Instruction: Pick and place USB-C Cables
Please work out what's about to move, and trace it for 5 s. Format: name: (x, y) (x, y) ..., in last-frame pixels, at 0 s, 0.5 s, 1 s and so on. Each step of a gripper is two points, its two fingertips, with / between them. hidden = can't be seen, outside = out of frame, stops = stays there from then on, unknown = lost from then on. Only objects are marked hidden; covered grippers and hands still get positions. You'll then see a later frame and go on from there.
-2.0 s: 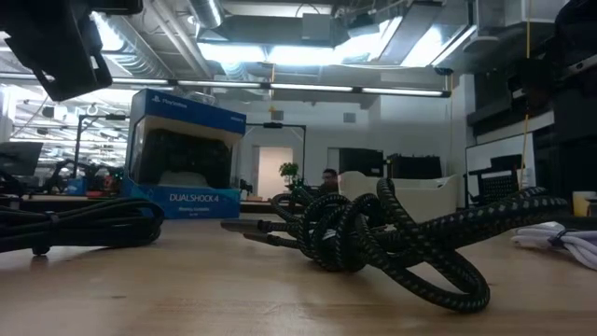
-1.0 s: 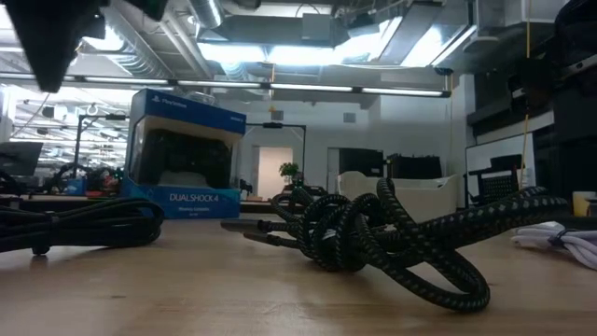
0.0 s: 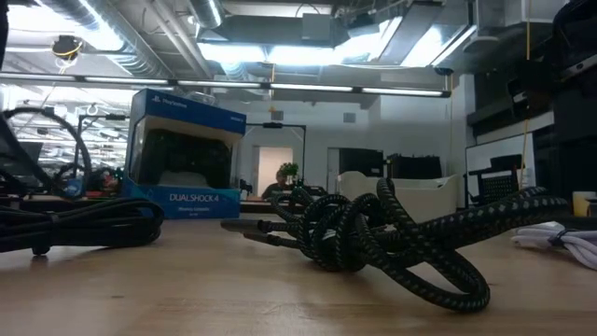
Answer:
left gripper: outside outside outside outside outside outside outside outside (112, 119)/(122, 119) (117, 119)/(127, 118) (126, 118)/(135, 116)

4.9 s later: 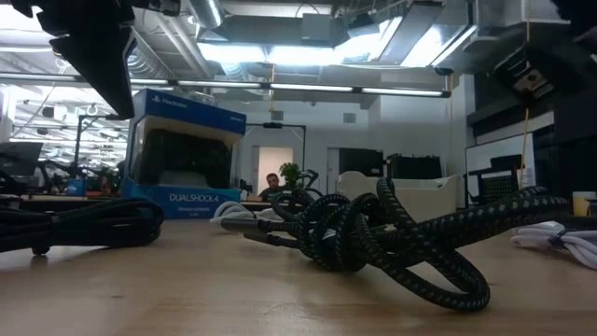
pale lavender cable bundle: (562, 243) (565, 242) (576, 239) (550, 223) (474, 182) (397, 140) (396, 156) hidden hidden hidden hidden
left gripper: (123, 119)/(132, 117) (137, 115)/(145, 113) (143, 114)/(150, 112) (147, 113)/(155, 110) (153, 110)/(161, 107) (158, 108)/(166, 105) (159, 107)/(167, 105) stops
right gripper: outside (552, 213)/(595, 209) (530, 245)/(595, 252) (511, 229)/(556, 233) (454, 185)/(479, 187) (396, 141)/(402, 142) (390, 157)/(396, 158) (389, 149)/(394, 150) (392, 122)/(396, 124) (435, 94)/(439, 97) (471, 94)/(476, 98)

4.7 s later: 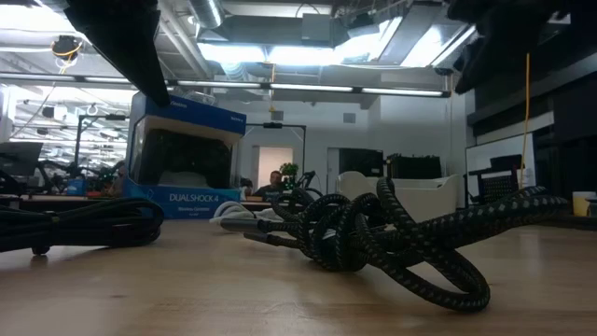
small thin black cable bundle: (331, 217) (331, 217) (331, 217) (331, 217) (331, 217) (331, 217) (331, 217) (331, 217) (331, 217) (331, 217) (359, 175)
left gripper: (161, 107)/(170, 104) (164, 106)/(172, 103) (165, 105)/(173, 103) (167, 104)/(176, 102) (171, 103)/(179, 100) (173, 103)/(181, 99) stops
right gripper: (455, 90)/(460, 93) (482, 98)/(487, 101) (493, 109)/(513, 106) (479, 105)/(504, 114) (453, 99)/(468, 112) (429, 105)/(434, 110) (390, 125)/(396, 130) (333, 184)/(343, 189) (323, 214)/(339, 218) (328, 221)/(338, 223) (356, 180)/(364, 182)

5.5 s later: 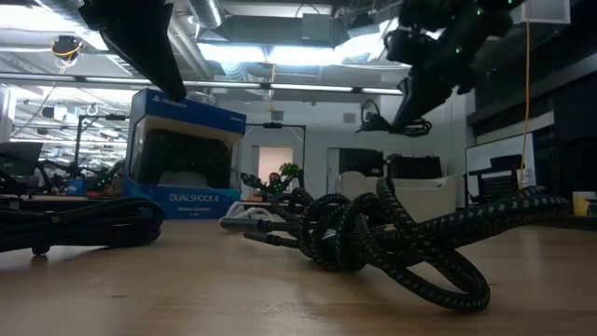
black braided cable with light flecks: (396, 243) (396, 243) (396, 243) (396, 243) (396, 243) (412, 239) (406, 238) (371, 238) (342, 234) (334, 232) (387, 223)
plain black cable bundle: (70, 226) (70, 226) (70, 226) (70, 226) (70, 226) (167, 228) (271, 228) (281, 227) (288, 226) (291, 226) (311, 223)
small thin black cable bundle: (393, 123) (387, 150) hidden hidden hidden hidden hidden hidden hidden hidden hidden
left gripper: (177, 102)/(186, 97) (177, 102)/(186, 97) (177, 102)/(186, 97) outside outside outside (233, 232)/(243, 225) (222, 226)/(225, 220) (209, 199)/(194, 193) (246, 227)/(193, 194) (344, 240)/(255, 196)
right gripper: (390, 129)/(396, 131) (385, 153)/(390, 154) (384, 169)/(391, 170) (401, 147)/(414, 154) (431, 111)/(451, 125) (450, 94)/(478, 109) (455, 101)/(485, 111) stops

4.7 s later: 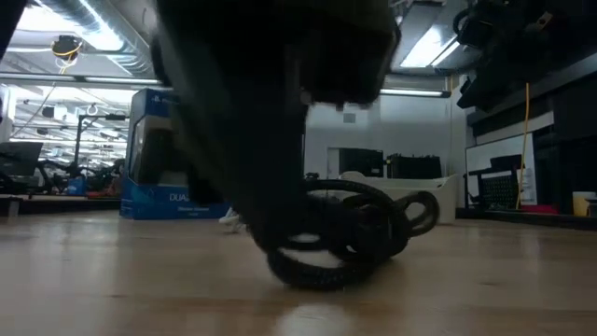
black braided cable with light flecks: (336, 231) (422, 217) (422, 217) (422, 217) (422, 217) (422, 217) (423, 202) (427, 162) (416, 135) (404, 153) hidden
plain black cable bundle: (291, 226) (325, 220) (325, 220) (325, 220) (325, 220) (325, 220) (321, 220) (312, 218) stops
left gripper: (275, 252)/(201, 203) (390, 231)/(292, 191) (384, 211)/(281, 193) (300, 159)/(249, 155) (190, 156)/(203, 150) (142, 104)/(151, 101) (116, 121)/(126, 117) (130, 114)/(139, 110) (146, 112)/(155, 108) (156, 114)/(165, 110) (158, 115)/(166, 111)
right gripper: (458, 104)/(487, 111) (454, 101)/(483, 107) (451, 98)/(479, 105) (447, 99)/(473, 105) (423, 105)/(444, 115) (407, 133)/(432, 161) (415, 185)/(448, 183) (423, 169)/(441, 172) (410, 147)/(421, 151) (393, 159)/(404, 162) (387, 167)/(398, 172)

